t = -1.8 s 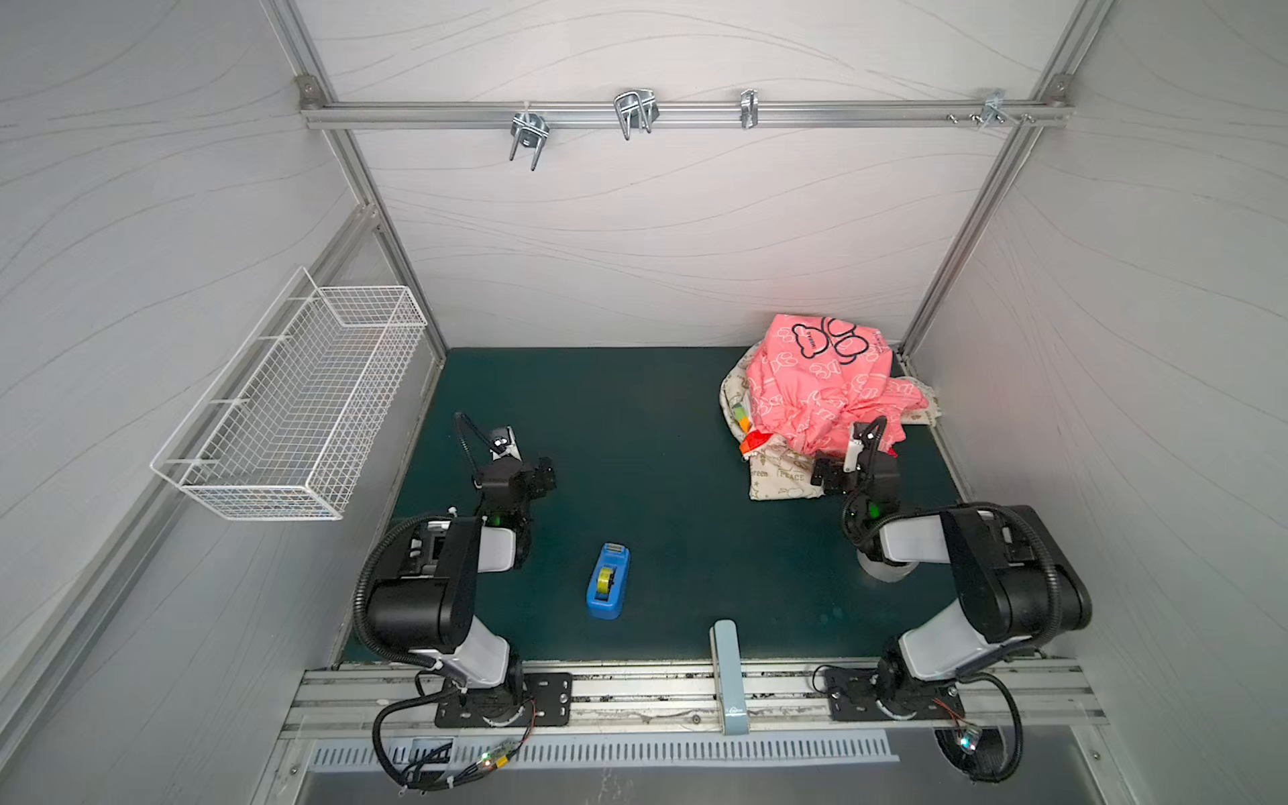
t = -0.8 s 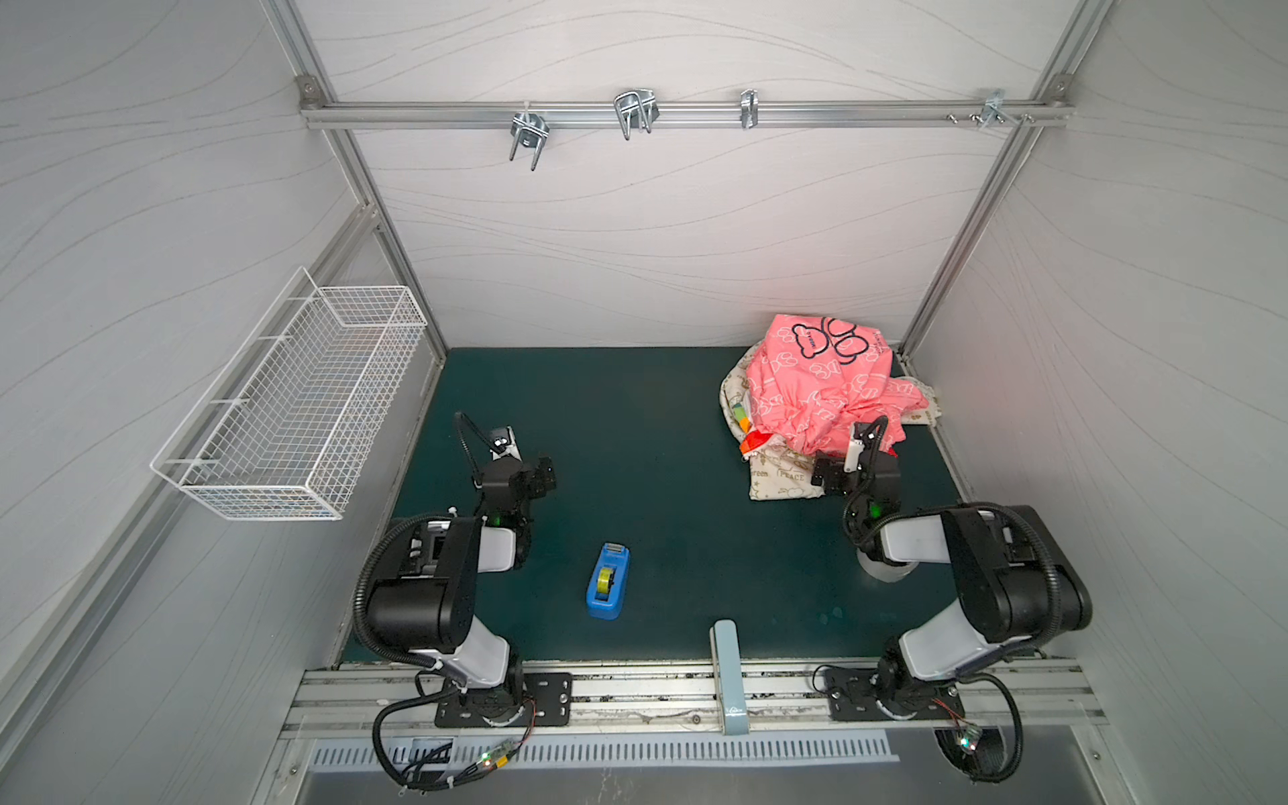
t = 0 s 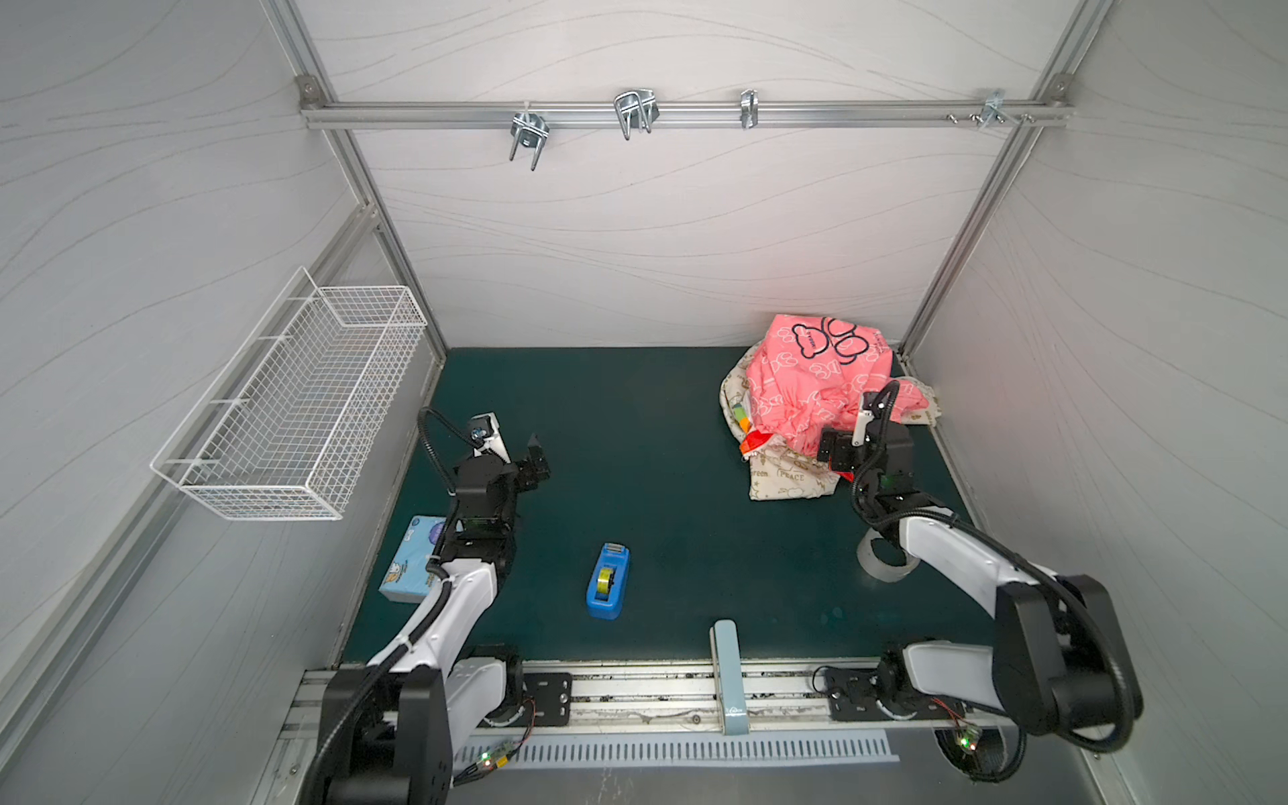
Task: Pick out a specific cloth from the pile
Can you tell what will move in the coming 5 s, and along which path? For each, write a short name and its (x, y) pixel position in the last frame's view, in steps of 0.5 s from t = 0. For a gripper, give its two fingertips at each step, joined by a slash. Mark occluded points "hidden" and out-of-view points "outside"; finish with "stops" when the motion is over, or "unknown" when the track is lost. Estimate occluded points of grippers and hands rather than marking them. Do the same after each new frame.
cream cloth with green print: (801, 429) (801, 429) (801, 429) (801, 428) (803, 419) (809, 393) (808, 387) (804, 361) (784, 350) (747, 408) (737, 427)
pink cloth: (825, 384) (825, 384) (825, 384) (826, 384) (831, 376) (848, 372) (863, 401) (884, 409) (914, 414) (928, 415) (926, 415)
red and rainbow cloth: (801, 429) (801, 429) (801, 429) (801, 429) (816, 431) (852, 437) (857, 438) (861, 429) (856, 416) (826, 425) (812, 413)
left gripper: (545, 459)/(533, 439) (606, 478)/(611, 463) (626, 488)/(636, 474) stops
right gripper: (817, 453)/(825, 431) (774, 466)/(773, 443) (752, 488)/(747, 467) (749, 498)/(741, 478) (768, 467)/(759, 446) (787, 409)/(782, 388) (790, 364)/(788, 343) (794, 275)/(795, 262) (759, 237)/(761, 229) (696, 344)/(699, 336) (698, 415)/(692, 400)

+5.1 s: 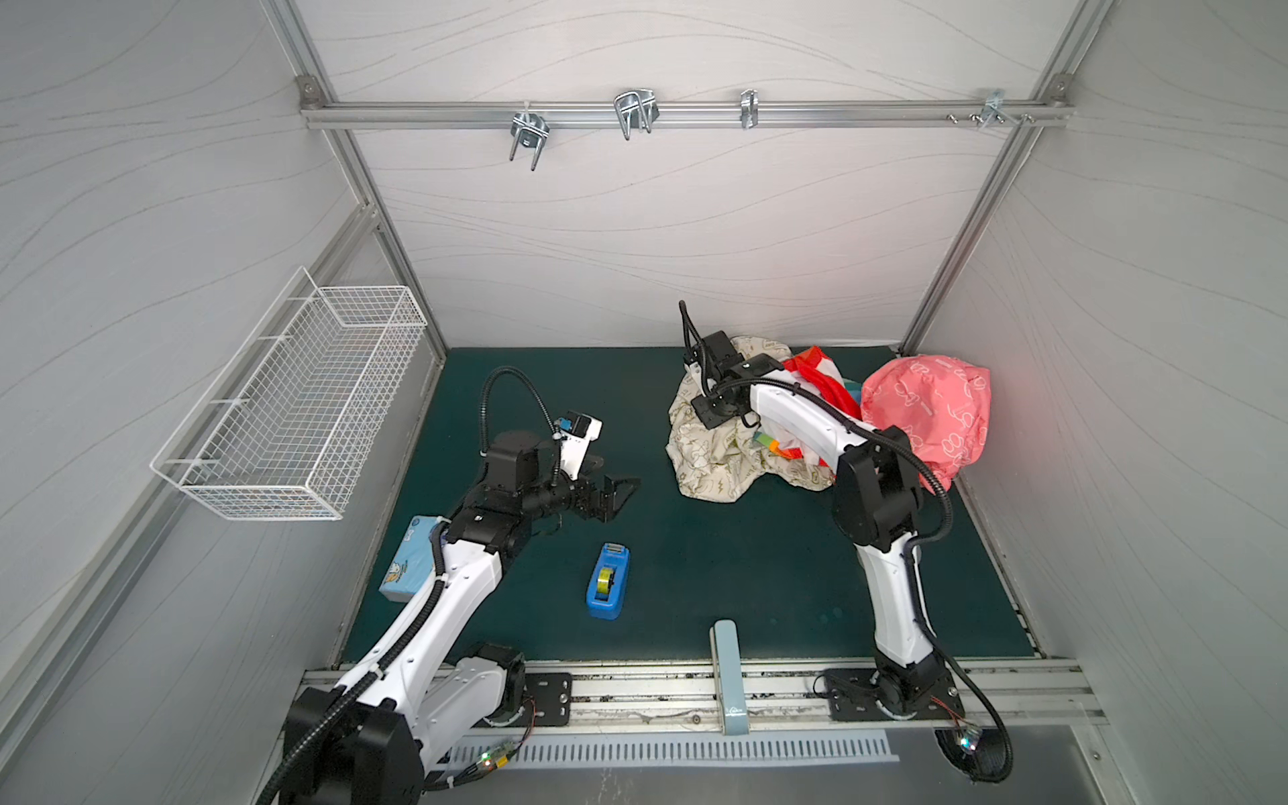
cream cloth with green print: (737, 425) (737, 425) (737, 425) (737, 425) (737, 425) (737, 424) (736, 418) (733, 406) (752, 381) (770, 358) (748, 330)
pink cloth: (926, 417) (926, 419) (926, 419) (926, 419) (926, 419) (926, 419) (921, 421) (907, 428) (899, 438) stops
red and rainbow cloth: (811, 407) (811, 407) (811, 407) (811, 407) (811, 407) (810, 408) (813, 415) (822, 431) (843, 423) (872, 409) (871, 387)
right gripper: (704, 425)/(694, 407) (710, 435)/(698, 417) (712, 438)/(700, 419) (715, 437)/(701, 416) (714, 439)/(700, 418) (718, 438)/(707, 418) (728, 416)/(721, 399) (741, 370)/(736, 354) (781, 332)/(782, 318) (793, 300)/(797, 292) (762, 240)/(764, 232)

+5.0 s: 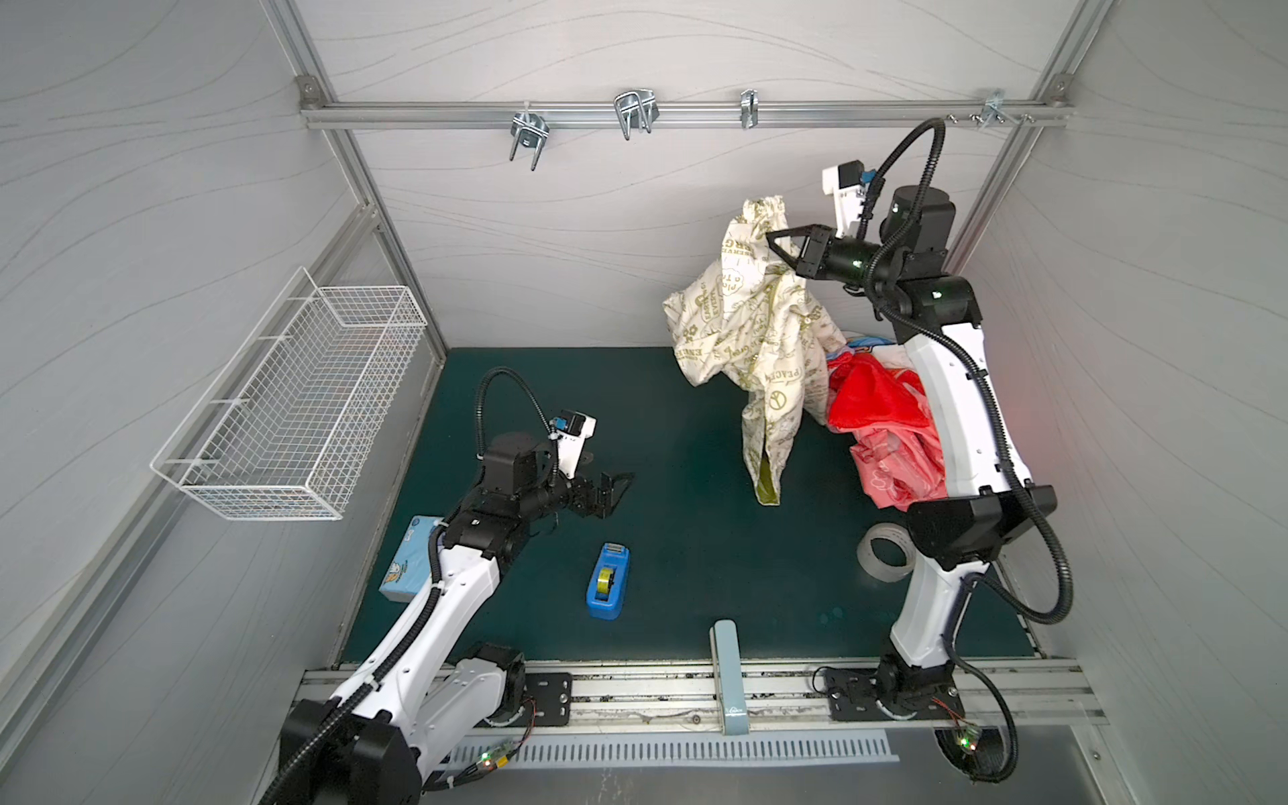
cream cloth with green print: (755, 330) (652, 332) (649, 401) (652, 435) (646, 446) (613, 454) (597, 452) stops
red and rainbow cloth: (873, 386) (843, 392) (852, 385) stops
left gripper: (624, 489)/(634, 475) (606, 483)/(614, 463) (594, 479)/(601, 456) (590, 476)/(596, 452) (590, 475)/(596, 451) (590, 475)/(596, 452) (591, 475)/(597, 453) (590, 475)/(596, 451) (579, 473)/(577, 449) (564, 476)/(554, 460) (561, 477)/(549, 465)
right gripper: (767, 241)/(769, 233) (698, 217)/(700, 209) (655, 325)/(659, 317) (657, 392)/(657, 382) (654, 423)/(649, 411) (612, 431)/(607, 421) (602, 427)/(593, 412) (625, 423)/(611, 404) (718, 442)/(708, 422) (784, 470)/(778, 449) (799, 493)/(798, 472)

